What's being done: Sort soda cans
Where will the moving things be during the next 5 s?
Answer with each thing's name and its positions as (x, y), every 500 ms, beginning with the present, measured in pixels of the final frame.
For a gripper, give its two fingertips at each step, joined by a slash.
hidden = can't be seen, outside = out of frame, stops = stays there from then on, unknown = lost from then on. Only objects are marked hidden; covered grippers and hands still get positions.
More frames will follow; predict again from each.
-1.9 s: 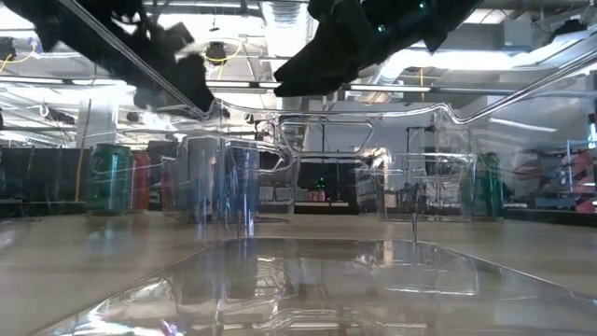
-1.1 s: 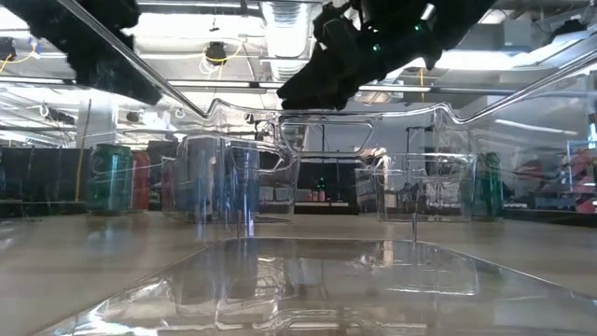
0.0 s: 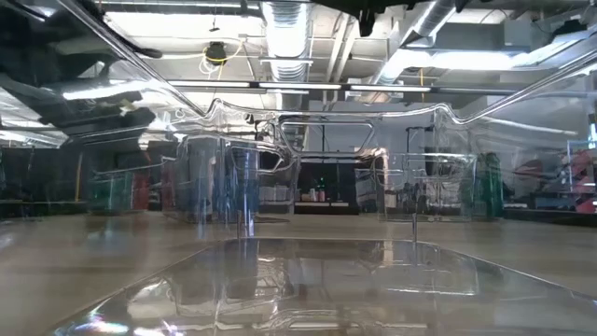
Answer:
clear plastic bin with blue cans: (237, 179) (238, 179) (243, 180) (245, 181) (245, 181) (234, 182) (218, 182) stops
blue soda can: (198, 181) (201, 181) (209, 181) (214, 181) (214, 181) (204, 182) (193, 182) (198, 183) (209, 184) stops
robot's left gripper: (152, 169)/(152, 169) (166, 169)/(166, 169) (176, 165)/(176, 165) (193, 143)/(193, 143) (208, 98)/(208, 98) (188, 106)/(188, 106) (189, 129)/(189, 129) (171, 154)/(171, 154) (180, 158)/(180, 158) (183, 150)/(183, 150) (158, 87)/(170, 86)
robot's right gripper: outside outside outside (312, 12)/(312, 12) (321, 128)/(321, 128) (300, 172)/(300, 172) (262, 143)/(262, 143) (269, 90)/(269, 90) (287, 70)/(287, 70) (293, 80)/(293, 80) (288, 74)/(289, 75)

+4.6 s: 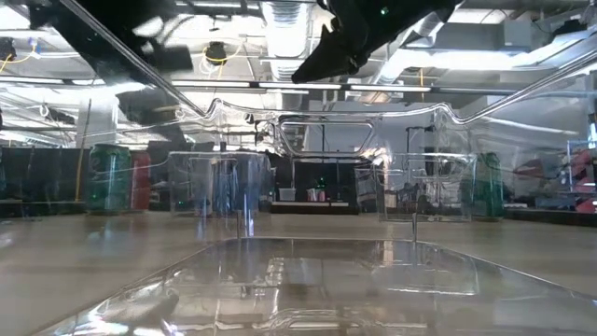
robot's left gripper: (183, 141)/(184, 141) (151, 85)/(168, 85) (133, 115)/(160, 118) (130, 139)/(156, 144) (132, 147)/(160, 151) (126, 145)/(157, 149) (151, 82)/(180, 80) (140, 89)/(167, 100) (121, 126)/(150, 137) (123, 154)/(151, 162) (129, 155)/(157, 161)
robot's right gripper: (293, 80)/(293, 80) (290, 77)/(291, 78) (296, 93)/(300, 97) (300, 101)/(310, 114) (308, 121)/(317, 137) (305, 116)/(314, 133) (307, 119)/(315, 135) stops

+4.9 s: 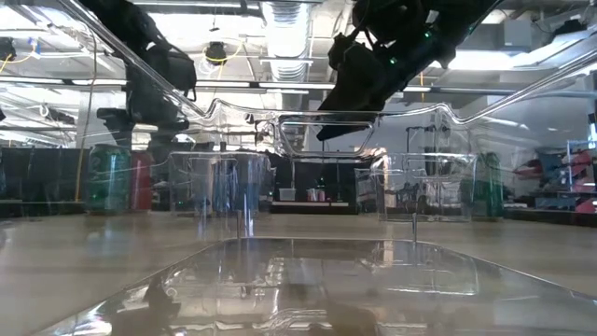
red soda can: (137, 181) (138, 181) (139, 175) (129, 139) (121, 91) (160, 82) (231, 85) (304, 94) (367, 114) (375, 149) (355, 172)
green soda can: (109, 179) (109, 179) (107, 179) (96, 178) (82, 177) stops
clear plastic bin: (424, 187) (424, 187) (424, 187) (424, 187) (424, 187) (424, 187) (424, 187) (424, 187) (424, 187) (423, 187) (397, 187)
robot's left gripper: (129, 155)/(157, 161) (128, 161)/(154, 168) (130, 162)/(152, 169) (119, 123)/(140, 128) (113, 72)/(133, 70) (141, 61)/(153, 57) (228, 58)/(232, 47) (314, 56)/(320, 51) (354, 95)/(364, 95) (365, 126)/(373, 128) (350, 147)/(353, 152)
robot's right gripper: (311, 122)/(317, 138) (311, 123)/(318, 139) (313, 126)/(320, 141) (310, 121)/(316, 138) (307, 109)/(315, 129) (334, 42)/(332, 76) (403, 35)/(402, 74) (455, 53)/(456, 83) (488, 68)/(491, 88) (518, 117)/(527, 130) (524, 117)/(535, 133)

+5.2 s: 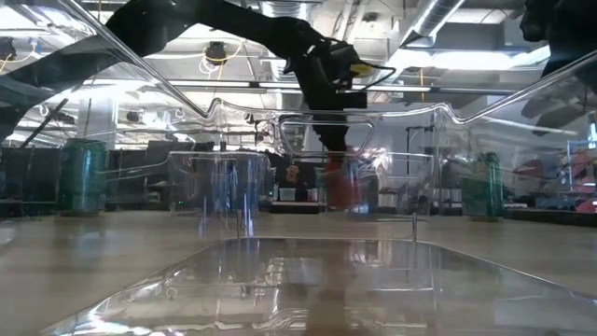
red soda can: (342, 180) (334, 181) (333, 182) (330, 185) (328, 187) (328, 187) (328, 187) (328, 187) (325, 187) (308, 187) (296, 187)
clear plastic bin: (380, 187) (366, 187) (365, 187) (365, 187) (365, 187) (365, 187) (365, 187) (365, 187) (359, 187) (326, 187) (318, 187)
robot's left gripper: (339, 154)/(341, 159) (334, 154)/(335, 160) (322, 157)/(329, 161) (318, 159)/(326, 165) (311, 144)/(317, 153) (302, 74)/(312, 71) (252, 78)/(257, 75) (226, 101)/(227, 99) (215, 107)/(215, 106) (213, 105)/(213, 104) (205, 110)/(205, 109)
robot's right gripper: (523, 117)/(534, 133) (523, 116)/(533, 132) (523, 116)/(533, 132) (521, 113)/(532, 132) (486, 101)/(504, 120) (406, 108)/(430, 113) (406, 127)/(414, 129) (399, 171)/(400, 171) (394, 196)/(395, 196) (365, 186)/(365, 186) (351, 192)/(351, 193)

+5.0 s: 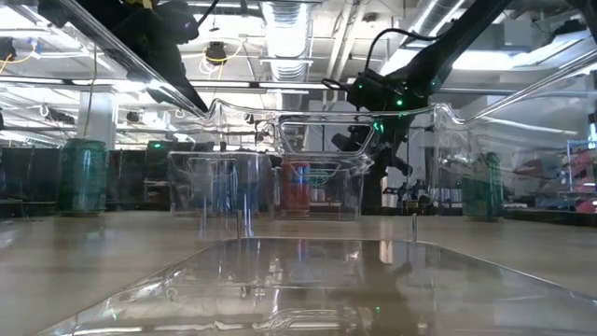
red soda can: hidden hidden hidden hidden hidden hidden hidden hidden (465, 189) (440, 171) (409, 147)
robot's left gripper: (205, 110)/(205, 109) (205, 110)/(205, 109) (222, 77)/(221, 76) (230, 60)/(230, 60) (234, 55)/(234, 54) (233, 56)/(233, 56) (232, 58)/(232, 57) (229, 63)/(229, 62) stops
robot's right gripper: (351, 192)/(351, 193) (348, 192)/(348, 192) (375, 141)/(376, 141) (369, 85)/(369, 86) (426, 113)/(428, 114) (435, 115)/(461, 118) (450, 148)/(488, 147) (455, 168)/(493, 163) (448, 173)/(486, 171) (430, 168)/(455, 169) (397, 132)/(419, 136)

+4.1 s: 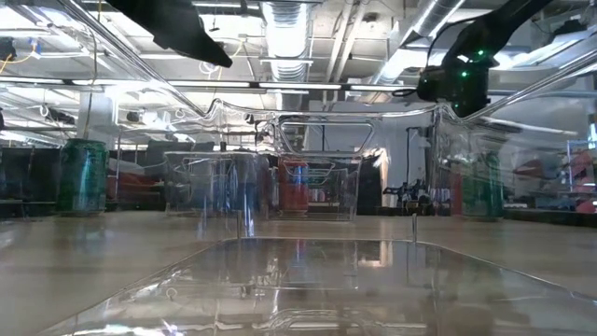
red soda can: (465, 189) (434, 166) (403, 142) (369, 125) (333, 139) (333, 172) (329, 185) stops
robot's left gripper: (229, 63)/(228, 63) (229, 63)/(229, 63) (228, 63)/(228, 62) (193, 33)/(193, 32) (181, 28)/(181, 27) (179, 31)/(179, 30) (179, 31)/(179, 30) (179, 31)/(179, 30) (178, 41)/(177, 40) (170, 59)/(170, 57) (140, 98)/(140, 83)
robot's right gripper: (447, 173)/(483, 171) (427, 167)/(451, 168) (389, 120)/(412, 126) (362, 101)/(382, 109) (323, 116)/(340, 120) (324, 155)/(341, 155) (317, 161)/(336, 161) (313, 157)/(338, 157) (376, 115)/(400, 105) (372, 79)/(400, 82) (360, 100)/(387, 91)

